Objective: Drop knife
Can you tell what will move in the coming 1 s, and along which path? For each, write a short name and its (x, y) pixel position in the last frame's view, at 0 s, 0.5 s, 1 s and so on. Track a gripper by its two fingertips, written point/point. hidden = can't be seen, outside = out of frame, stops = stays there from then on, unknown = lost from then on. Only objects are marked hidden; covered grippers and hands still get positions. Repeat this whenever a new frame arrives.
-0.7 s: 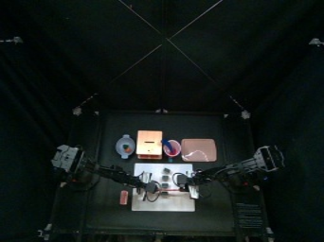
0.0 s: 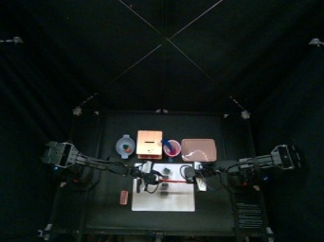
red plastic knife: (175, 181) (192, 184) (195, 182)
robot's right gripper: (187, 184)/(187, 183) (203, 185)/(203, 184) (203, 185)/(204, 185)

